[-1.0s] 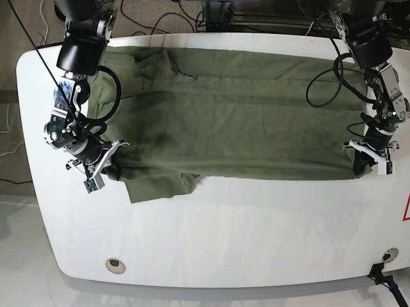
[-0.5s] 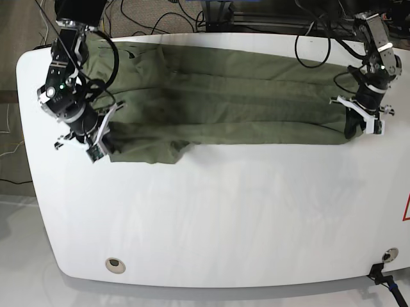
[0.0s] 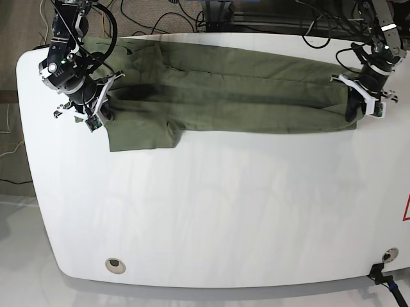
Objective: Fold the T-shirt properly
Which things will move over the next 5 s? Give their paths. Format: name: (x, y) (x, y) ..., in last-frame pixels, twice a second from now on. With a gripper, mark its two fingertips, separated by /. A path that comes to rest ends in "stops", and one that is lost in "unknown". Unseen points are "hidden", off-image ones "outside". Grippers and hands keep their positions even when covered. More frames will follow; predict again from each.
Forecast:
olive green T-shirt: (213, 90) (214, 84) (215, 81) (215, 79) (215, 79) (217, 83) (221, 98) (220, 113) (213, 115) stops
robot's left gripper: (351, 123)/(350, 123) (369, 119)/(368, 118) (369, 103)/(365, 102) (382, 112)/(354, 103) (352, 121)/(324, 110) (319, 108)/(319, 108) (319, 116)/(319, 116) (323, 128)/(323, 128) (329, 141)/(329, 141) (335, 147)/(335, 147) (332, 127)/(332, 127)
robot's right gripper: (108, 115)/(107, 115) (103, 96)/(102, 96) (110, 84)/(106, 86) (111, 88)/(95, 95) (130, 96)/(114, 103) (130, 90)/(129, 90) (135, 107)/(135, 108) (132, 132)/(132, 132) (130, 141)/(129, 141) (142, 144)/(142, 144) (144, 130)/(144, 130)

